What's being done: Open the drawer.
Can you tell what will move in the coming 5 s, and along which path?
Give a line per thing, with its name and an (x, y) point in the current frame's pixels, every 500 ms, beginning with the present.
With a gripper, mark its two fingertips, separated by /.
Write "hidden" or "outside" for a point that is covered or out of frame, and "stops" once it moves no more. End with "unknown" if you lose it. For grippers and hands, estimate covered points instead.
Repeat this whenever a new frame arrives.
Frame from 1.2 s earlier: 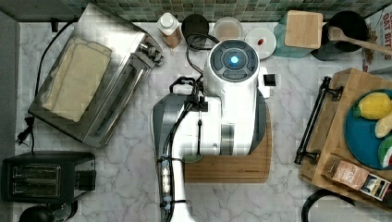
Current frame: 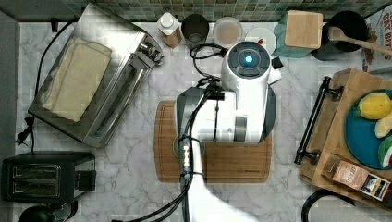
gripper: (250, 101)/(222, 90) (280, 105)/(254, 95) (306, 105)/(280, 94) (313, 99)/(287, 89) (322, 103)/(295, 93) (333, 109)/(306, 98) (331, 111)/(304, 101) (329, 114)/(303, 103) (325, 112)/(301, 100) (321, 120)/(297, 108) (311, 131)/(289, 118)

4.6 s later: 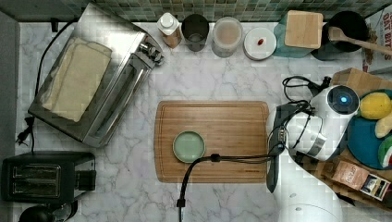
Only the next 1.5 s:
wooden drawer with black handle: (347, 133) (347, 133) (336, 129) (316, 122)
gripper: (317, 125)/(294, 113) (311, 131)/(288, 118) (301, 126)/(279, 114) (276, 116)/(256, 102)

